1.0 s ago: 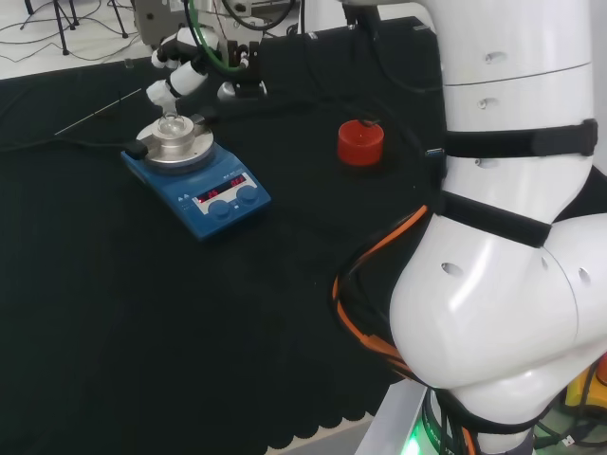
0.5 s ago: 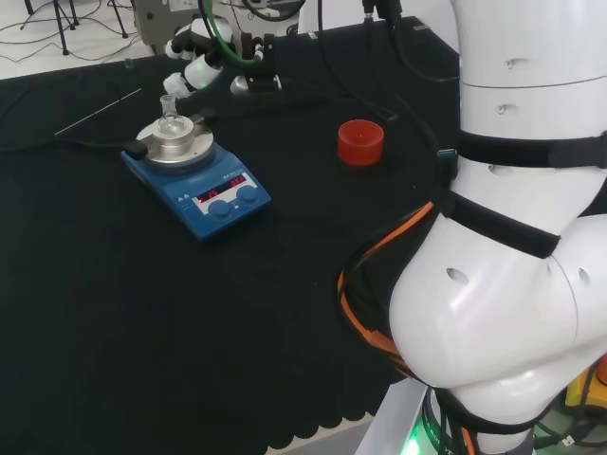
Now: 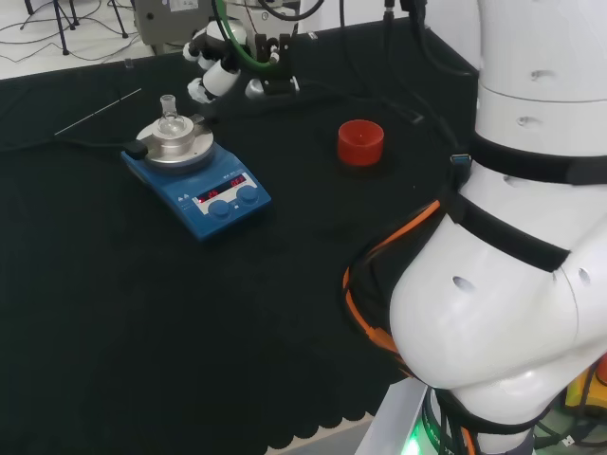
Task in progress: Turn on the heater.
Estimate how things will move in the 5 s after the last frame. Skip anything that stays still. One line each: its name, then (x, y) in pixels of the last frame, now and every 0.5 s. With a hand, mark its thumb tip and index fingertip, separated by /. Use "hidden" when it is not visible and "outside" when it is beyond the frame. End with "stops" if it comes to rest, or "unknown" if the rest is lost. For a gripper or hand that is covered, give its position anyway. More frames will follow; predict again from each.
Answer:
white and black robot hand: (194, 92)/(189, 56) (237, 118)/(210, 82) (251, 139)/(220, 110) (261, 153)/(228, 131) (263, 168)/(228, 150) (263, 182)/(226, 167) (260, 191)/(224, 178) (257, 201)/(221, 189) (257, 206)/(221, 195) (257, 208)/(221, 197) (256, 211)/(220, 200)

